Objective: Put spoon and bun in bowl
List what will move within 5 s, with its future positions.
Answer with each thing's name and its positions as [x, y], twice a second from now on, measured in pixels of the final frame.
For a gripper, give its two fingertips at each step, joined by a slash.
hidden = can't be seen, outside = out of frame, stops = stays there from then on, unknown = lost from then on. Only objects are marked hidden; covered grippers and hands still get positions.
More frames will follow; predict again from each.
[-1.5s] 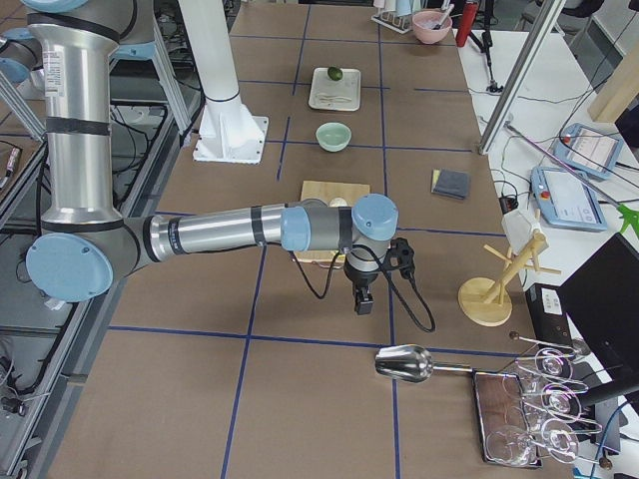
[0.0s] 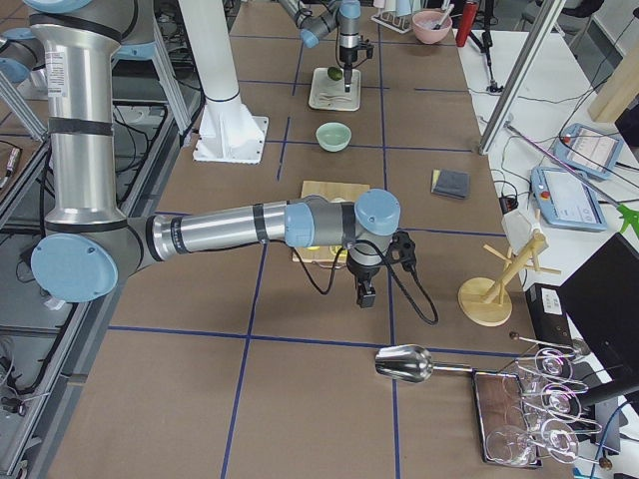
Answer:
white spoon: [335, 98] [335, 98] [335, 98] [335, 97] [336, 99] [338, 110] [341, 121] [342, 131] [341, 137] stops
robot's left gripper: [346, 84]/[345, 91] [340, 94]/[341, 103] [341, 94]/[341, 103] [341, 98]/[340, 101] [343, 99]/[342, 101] [351, 109]/[350, 110] [351, 124]/[352, 125] [351, 123]/[352, 125] [357, 99]/[357, 107] [372, 68]/[366, 78] [376, 59]/[370, 69]
robot's right gripper: [353, 269]/[361, 301] [353, 270]/[360, 302] [352, 270]/[359, 303] [352, 270]/[359, 303] [352, 269]/[359, 301] [351, 263]/[359, 295] [350, 260]/[358, 291] [349, 252]/[356, 283] [357, 220]/[362, 250] [350, 188]/[352, 213] [335, 190]/[336, 211]

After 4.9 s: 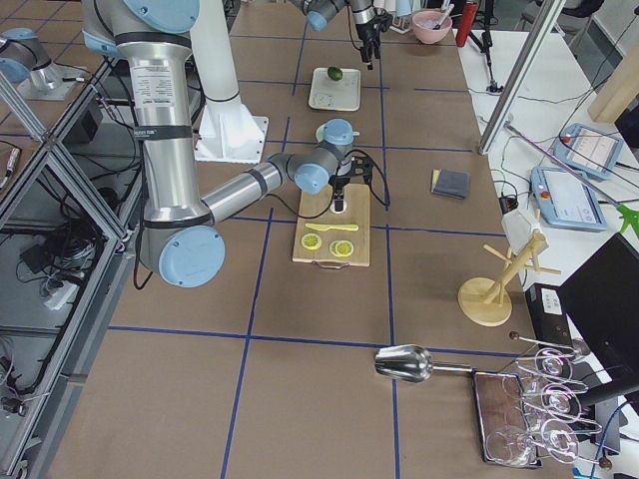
white bun: [338, 205] [338, 205] [338, 205] [339, 203] [339, 202] [342, 168] [334, 131] [330, 128] [327, 133] stops
robot's left gripper: [376, 59]/[369, 70] [377, 59]/[370, 69] [377, 59]/[370, 70] [377, 59]/[370, 70] [377, 59]/[370, 70] [377, 59]/[370, 69] [377, 58]/[370, 69] [377, 58]/[370, 69] [377, 59]/[370, 69] [375, 57]/[369, 68] [378, 43]/[371, 53]
robot's right gripper: [338, 187]/[339, 209] [333, 192]/[334, 213] [334, 192]/[336, 212] [337, 196]/[338, 214] [338, 200]/[339, 207] [342, 166]/[342, 170] [334, 124]/[333, 129] [333, 118]/[331, 126] [333, 117]/[330, 128] [341, 120]/[337, 137] [355, 158]/[352, 180]

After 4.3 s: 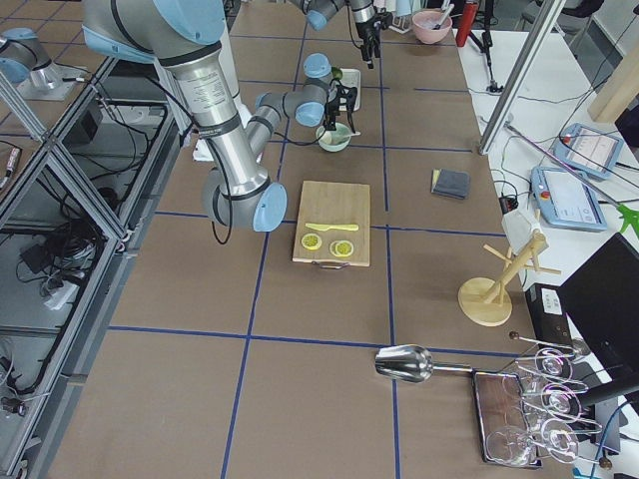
robot's left gripper: [376, 58]/[370, 68] [375, 52]/[368, 63] [374, 28]/[368, 36] [369, 11]/[363, 18] [365, 3]/[361, 9] [359, 4]/[356, 10] [354, 1]/[352, 8] outside/[352, 5] outside/[355, 1] stops
robot's right gripper: [336, 117]/[332, 130] [351, 142]/[347, 163] [361, 186]/[361, 211] [369, 219]/[373, 245] [366, 262]/[372, 293] [366, 277]/[371, 309] [366, 280]/[370, 313] [365, 280]/[371, 313] [363, 282]/[371, 315] stops

